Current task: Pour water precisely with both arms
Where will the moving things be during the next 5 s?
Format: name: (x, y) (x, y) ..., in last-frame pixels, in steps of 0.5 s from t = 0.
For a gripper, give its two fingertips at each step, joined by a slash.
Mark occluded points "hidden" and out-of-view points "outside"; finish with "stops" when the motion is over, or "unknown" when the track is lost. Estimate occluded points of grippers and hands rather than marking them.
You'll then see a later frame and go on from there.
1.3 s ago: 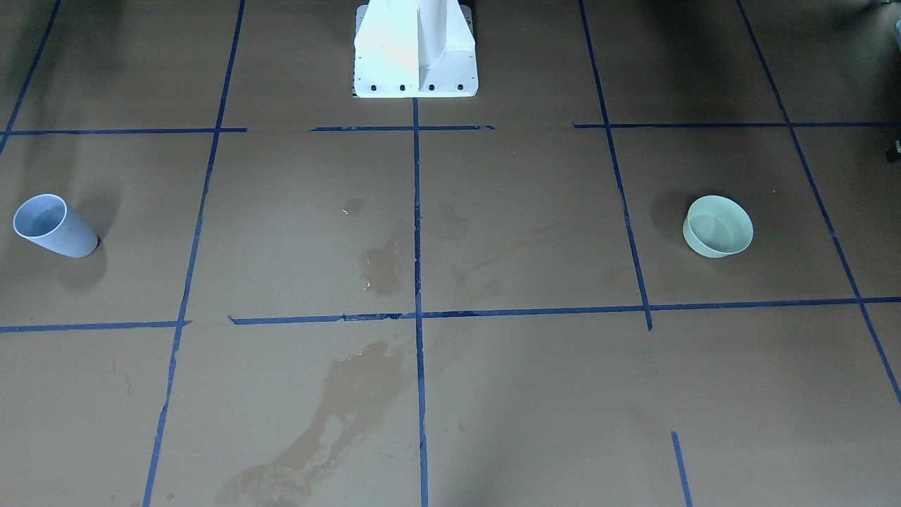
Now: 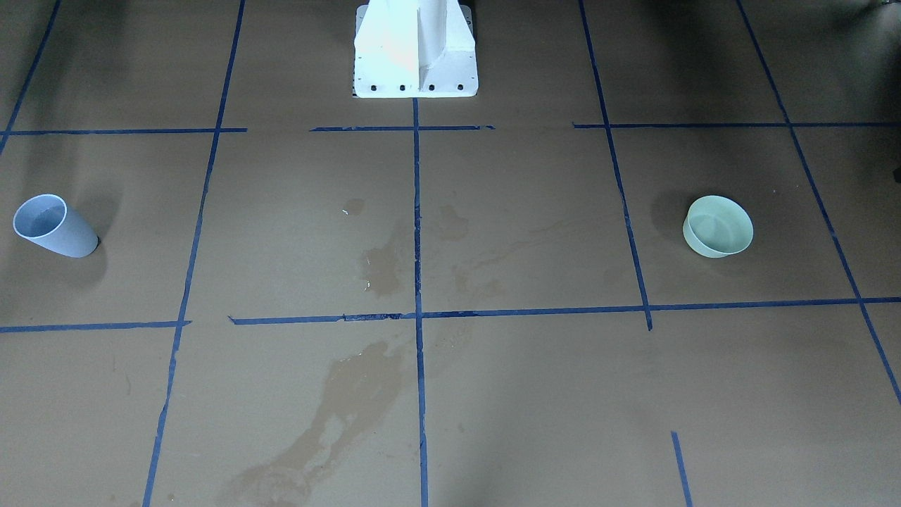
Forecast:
mint green bowl: (717, 227) (717, 227) (717, 227) (717, 227) (714, 226) (712, 225) (670, 241) (575, 250) (471, 249) (432, 247) (425, 249)
robot's left gripper: outside/(897, 179) outside/(857, 187) (821, 205)/(778, 203) (769, 218)/(728, 219) (747, 227)/(719, 228) (730, 229)/(728, 229) (697, 241)/(696, 241) (604, 259)/(602, 259) (487, 252)/(486, 252) (448, 248)/(445, 249) (448, 247)/(436, 250)

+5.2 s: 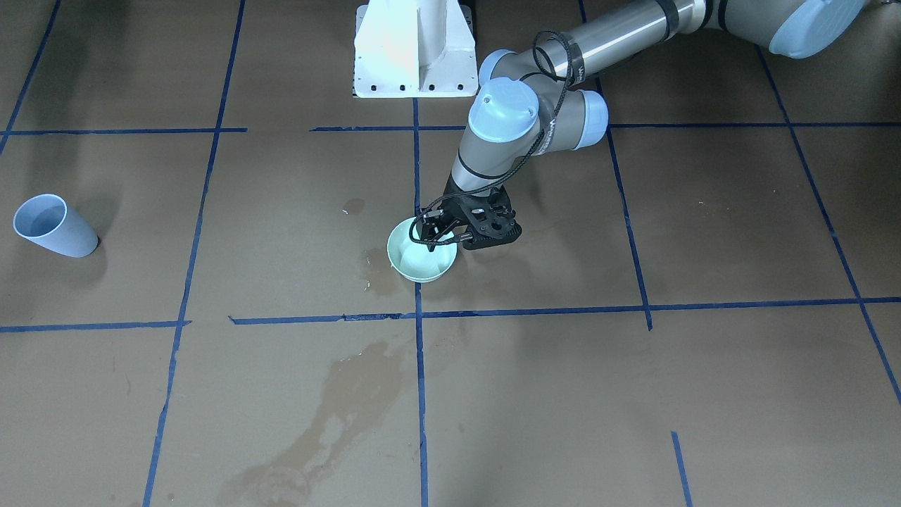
robot's left gripper: (461, 244)/(430, 250) (517, 227)/(468, 232) (553, 226)/(503, 228) stops
robot's right gripper: outside outside outside (35, 170)/outside (59, 182)/(4, 190) (85, 196)/(31, 203) (86, 207)/(32, 213) (96, 219)/(41, 225) (99, 224)/(44, 230) (96, 230)/(41, 235) (94, 236)/(37, 240)

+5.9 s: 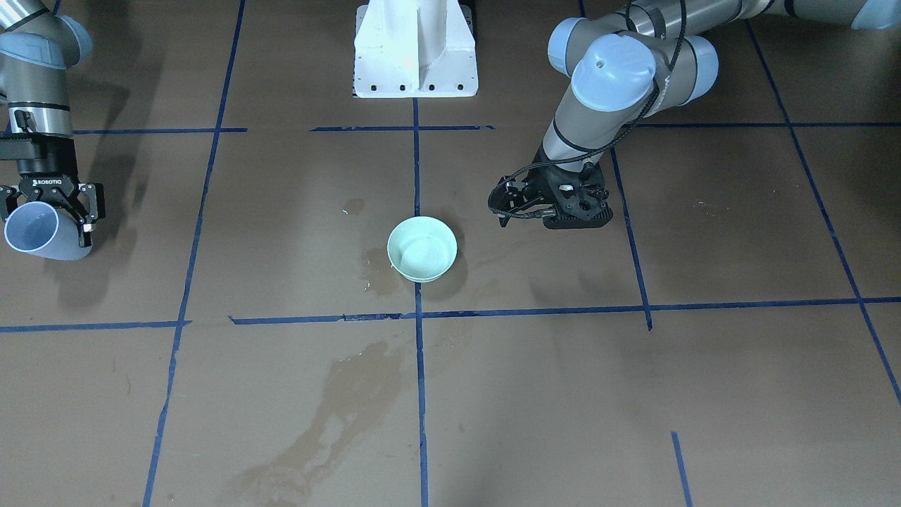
light blue cup: (48, 232) (60, 234) (113, 244) (187, 258) (255, 263) (314, 248) (346, 237) (355, 232) (359, 228) stops
robot's right gripper: (85, 244)/(37, 247) (93, 244)/(41, 249) (147, 260)/(93, 269) (219, 280)/(167, 289) (295, 276)/(247, 283) (345, 260)/(303, 262) (355, 254)/(319, 253) (364, 247)/(332, 244) (365, 244)/(338, 240) stops

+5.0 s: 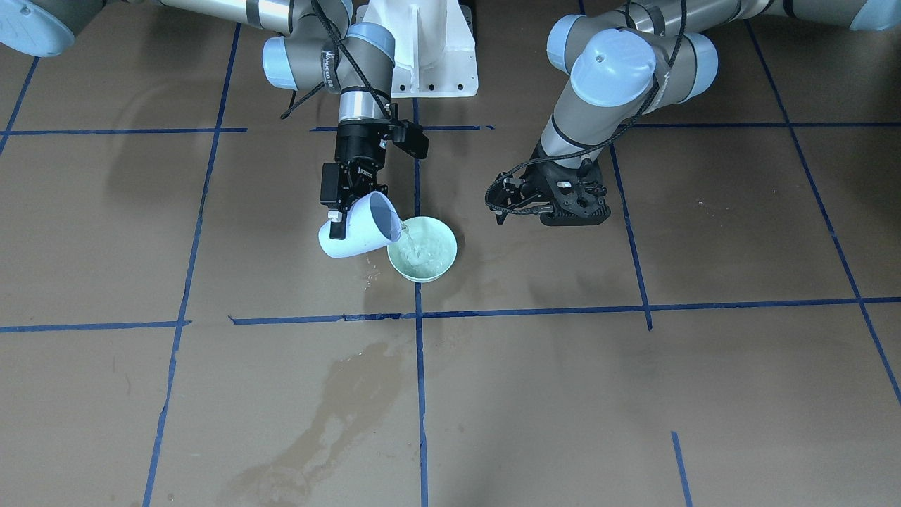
light blue cup: (360, 227) (360, 226) (360, 226) (362, 224) (363, 223) (365, 222) (349, 225) (323, 230) (255, 241) (173, 256) (97, 272)
robot's right gripper: (364, 243)/(340, 239) (364, 243)/(340, 239) (364, 243)/(340, 239) (364, 243)/(340, 239) (364, 243)/(340, 238) (370, 241)/(340, 236) (385, 237)/(343, 238) (359, 245)/(313, 249) (297, 260)/(247, 264) (174, 278)/(121, 281) (106, 295)/(52, 298)

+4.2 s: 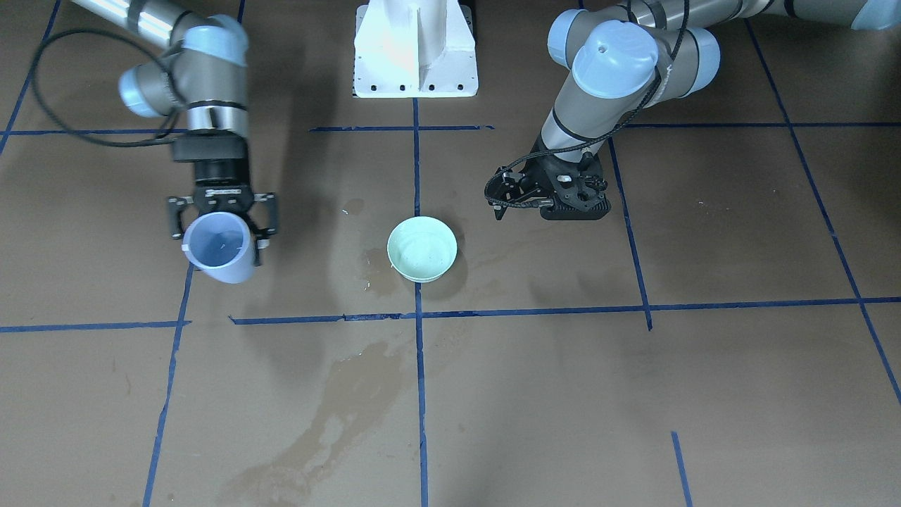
light blue cup: (221, 246) (145, 262) (70, 278) (42, 283) (39, 282) (44, 281) (49, 280) (53, 279) stops
robot's right gripper: (260, 265)/(209, 269) (139, 285)/(84, 288) (95, 297)/(42, 300) (78, 294)/(26, 297) (79, 294)/(27, 297) (83, 294)/(31, 297) (88, 293)/(37, 296) (94, 286)/(37, 292) (99, 282)/(39, 288) (107, 265)/(52, 275) (87, 233)/(35, 248)

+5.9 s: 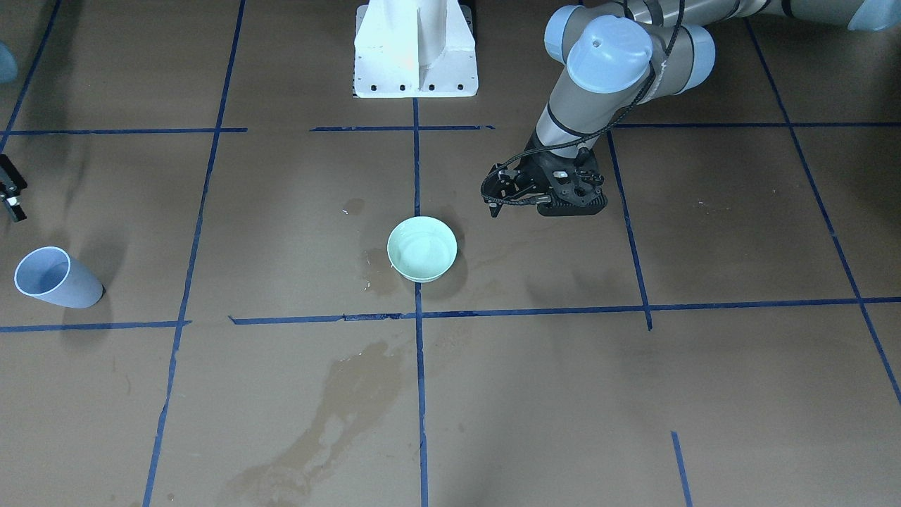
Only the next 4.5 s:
mint green bowl: (422, 249) (422, 249) (422, 249) (422, 249) (422, 249) (422, 249) (422, 249) (422, 249) (421, 249) (511, 252)
robot's left gripper: (542, 214)/(492, 216) (535, 213)/(486, 216) (521, 213)/(471, 216) (504, 218)/(455, 224) (493, 228)/(445, 234) (486, 234)/(439, 241) (472, 245)/(428, 254) (451, 253)/(444, 255) (448, 251)/(447, 251) (521, 251)/(520, 252)
robot's right gripper: (21, 219)/outside outside outside outside outside outside stops

